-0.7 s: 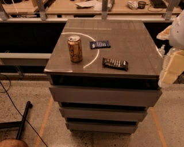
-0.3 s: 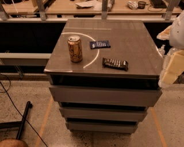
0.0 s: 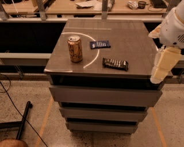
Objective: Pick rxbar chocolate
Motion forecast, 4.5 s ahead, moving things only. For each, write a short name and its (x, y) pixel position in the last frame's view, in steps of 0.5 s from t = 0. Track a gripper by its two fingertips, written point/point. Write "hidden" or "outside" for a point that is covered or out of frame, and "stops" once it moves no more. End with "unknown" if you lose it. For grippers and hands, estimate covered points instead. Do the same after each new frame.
robot gripper: (155, 82)/(149, 36) (140, 74)/(136, 35) (131, 71)/(127, 38) (123, 71)/(121, 42) (118, 72)/(117, 48) (116, 73)/(116, 53) (116, 73)/(115, 54) (116, 72)/(115, 56) (116, 70)/(115, 58) (117, 67)/(116, 58)

